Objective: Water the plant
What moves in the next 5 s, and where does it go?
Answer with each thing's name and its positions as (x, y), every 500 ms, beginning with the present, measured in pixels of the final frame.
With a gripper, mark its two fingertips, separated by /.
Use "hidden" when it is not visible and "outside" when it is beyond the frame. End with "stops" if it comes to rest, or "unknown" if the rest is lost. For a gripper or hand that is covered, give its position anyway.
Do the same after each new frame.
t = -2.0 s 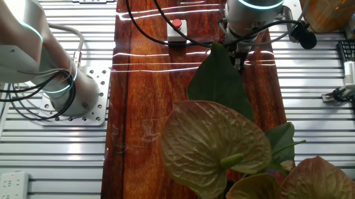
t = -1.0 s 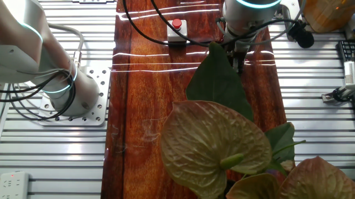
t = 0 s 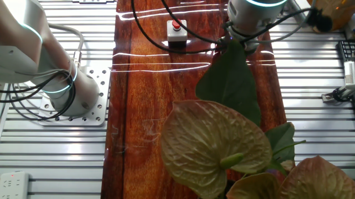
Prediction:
black two-finger gripper: (220, 59)/(236, 72) (217, 62)/(240, 70) (216, 69)/(244, 69) (219, 64)/(246, 61) (224, 48)/(248, 48) (229, 37)/(247, 38) (235, 27)/(244, 28) (236, 29)/(242, 30) stops

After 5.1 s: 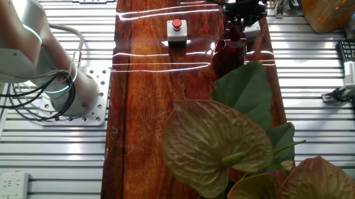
black two-finger gripper: (235, 30)/(241, 30) (235, 30)/(241, 30) (235, 31)/(241, 31) (236, 30)/(242, 31) (234, 27)/(241, 28) (228, 32)/(243, 33) (222, 35)/(244, 36) (219, 36)/(242, 38) (216, 37)/(239, 38) (215, 38)/(236, 39) (216, 38)/(235, 39)

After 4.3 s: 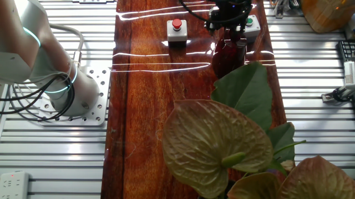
black two-finger gripper: (214, 38)/(236, 39) (215, 38)/(235, 39) (217, 38)/(234, 39) (218, 39)/(233, 40) (219, 39)/(231, 40) (219, 38)/(230, 39) (219, 38)/(231, 39) (220, 37)/(232, 38) (220, 36)/(232, 37) (221, 40)/(234, 41) (223, 45)/(235, 46)

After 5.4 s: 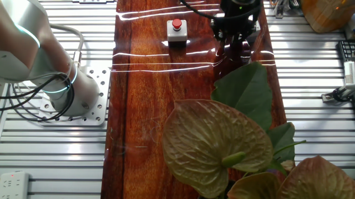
dark red watering bottle: (233, 62) (232, 69) (230, 77) (228, 84) (225, 91) (225, 93) (224, 97) (224, 100) (223, 101) hidden hidden
black two-finger gripper: (223, 47)/(236, 48) (219, 56)/(232, 57) (214, 65)/(228, 66) (211, 74)/(225, 75) (208, 83)/(221, 85) (208, 85)/(222, 86) (207, 87)/(222, 88) (207, 90)/(222, 91) (206, 91)/(222, 92) (205, 94)/(223, 95) (205, 95)/(223, 96)

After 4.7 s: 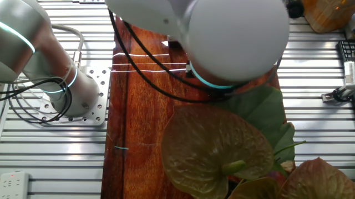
black two-finger gripper: (205, 96)/(223, 97) (205, 93)/(222, 95) (206, 91)/(222, 92) (206, 88)/(221, 89) (206, 87)/(221, 88) (206, 84)/(221, 86) (206, 84)/(220, 86) (207, 86)/(221, 87) (210, 97)/(225, 99) (211, 105)/(227, 108) (211, 112)/(228, 114)

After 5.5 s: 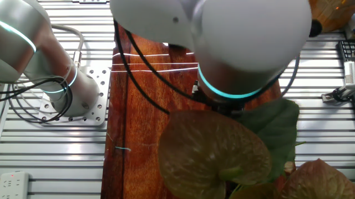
black two-finger gripper: (209, 114)/(227, 116) (207, 114)/(226, 116) (205, 116)/(225, 118) (205, 123)/(224, 125) (203, 129)/(222, 131) (202, 134)/(221, 137) (202, 142)/(222, 144) (200, 149)/(219, 151) (199, 157)/(219, 160) (199, 164)/(219, 166) (200, 169)/(219, 171)

